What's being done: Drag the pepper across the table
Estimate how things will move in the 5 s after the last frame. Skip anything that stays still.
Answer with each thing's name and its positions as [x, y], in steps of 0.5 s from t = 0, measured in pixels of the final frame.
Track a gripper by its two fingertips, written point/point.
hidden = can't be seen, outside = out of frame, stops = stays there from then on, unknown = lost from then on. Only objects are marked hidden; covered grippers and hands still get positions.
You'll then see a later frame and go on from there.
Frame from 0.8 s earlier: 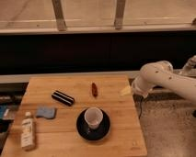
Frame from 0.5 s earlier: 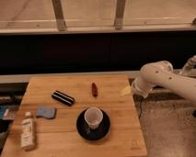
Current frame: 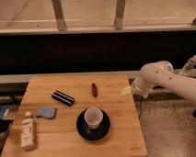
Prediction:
robot's right gripper: [121, 95]/[140, 95] [121, 95]/[140, 95] [121, 95]/[140, 95] [118, 95]/[138, 94] [109, 92]/[127, 89] [98, 90]/[116, 85] [92, 88]/[108, 84] [92, 88]/[108, 84] [86, 89]/[101, 84] [86, 92]/[100, 88] [84, 95]/[98, 90]

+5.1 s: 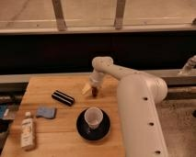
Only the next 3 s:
red pepper: [95, 90] [95, 90] [91, 90] [88, 87] [80, 84] [69, 84] [55, 87]
robot's right gripper: [83, 95]/[97, 90] [84, 95]/[95, 91] [88, 94]/[90, 93] [89, 90]/[90, 90] [81, 87]/[82, 87] [71, 86]/[72, 86] [57, 89]/[58, 89]

